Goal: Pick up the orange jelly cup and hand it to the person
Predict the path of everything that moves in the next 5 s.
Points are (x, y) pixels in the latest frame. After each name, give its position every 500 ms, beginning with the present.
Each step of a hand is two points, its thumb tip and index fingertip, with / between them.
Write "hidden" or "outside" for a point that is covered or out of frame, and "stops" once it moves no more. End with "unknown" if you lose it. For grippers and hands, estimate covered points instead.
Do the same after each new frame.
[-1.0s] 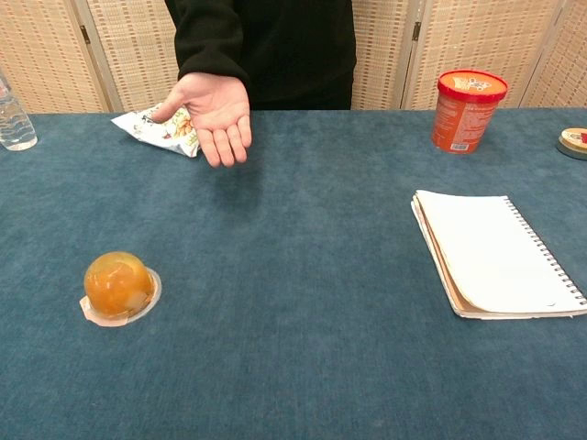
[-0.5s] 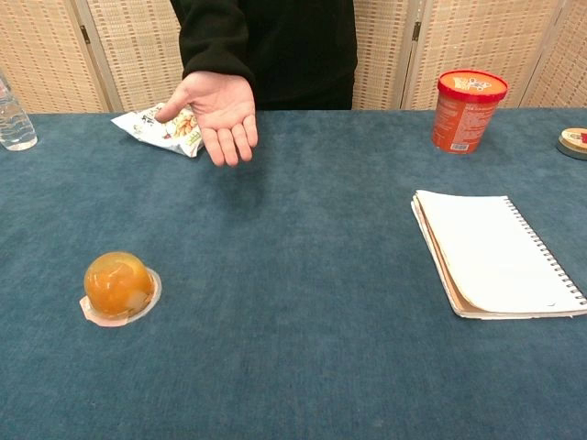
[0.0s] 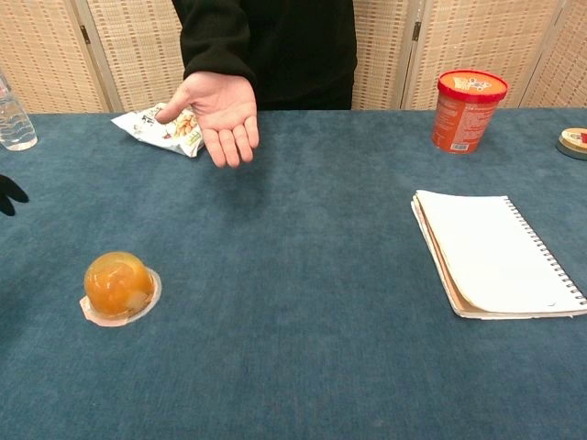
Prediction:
orange jelly cup: (120, 288) (120, 288) (120, 288) (121, 290) (120, 271) (139, 190) (213, 146) (216, 128) (207, 120) (207, 127) (205, 119)
left robot hand: (0, 275)/(28, 200) (76, 289)/(121, 213) (112, 302)/(150, 237) (117, 307)/(145, 252) (127, 285)/(140, 241) (149, 205)/(163, 160) (227, 160)/(241, 122) (224, 137)/(246, 98) (209, 119)/(244, 67) (181, 121)/(233, 34) (68, 163)/(127, 40)
human hand on the right: (157, 120)/(221, 165) (152, 121)/(213, 167) (146, 123)/(204, 170) (138, 126)/(194, 173) (131, 126)/(186, 174) (126, 124)/(180, 173) (126, 126)/(184, 173) (134, 130)/(194, 172) (137, 136)/(192, 170) (143, 142)/(186, 170) (150, 135)/(187, 159)

